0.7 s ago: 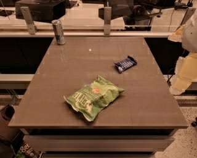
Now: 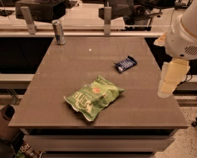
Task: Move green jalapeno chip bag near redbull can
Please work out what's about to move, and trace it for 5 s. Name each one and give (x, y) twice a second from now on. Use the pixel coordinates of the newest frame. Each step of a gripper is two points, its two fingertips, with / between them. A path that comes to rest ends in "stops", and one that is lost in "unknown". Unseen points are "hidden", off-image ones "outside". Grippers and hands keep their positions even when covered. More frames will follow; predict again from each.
green jalapeno chip bag: (94, 98) (94, 98) (94, 98) (93, 97) (92, 97) (91, 97) (90, 96) (90, 94) (91, 92) (94, 86) (100, 74)
robot gripper with yellow fingers: (163, 95)/(155, 43) (144, 104)/(134, 55) (128, 107)/(118, 61) (114, 107)/(106, 66) (104, 108)/(97, 74) (94, 108)/(89, 83) (90, 106)/(86, 87) (89, 103)/(87, 89) (91, 100)/(88, 86) (93, 94)/(91, 81) (99, 81)/(97, 68)

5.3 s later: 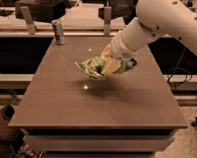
green jalapeno chip bag: (103, 65) (107, 53) (105, 44) (100, 37) (93, 35) (86, 33) (85, 33) (87, 33) (88, 34) (88, 41) (89, 48)
robot gripper with yellow fingers: (102, 73)/(100, 60) (106, 60)/(105, 47) (104, 50)/(103, 38) (100, 44)/(98, 32) (93, 41)/(92, 30) (86, 39)/(85, 28) (85, 38)/(84, 28) (86, 39)/(85, 29) (87, 40)/(86, 29) (87, 44)/(87, 22) (87, 49)/(88, 15)

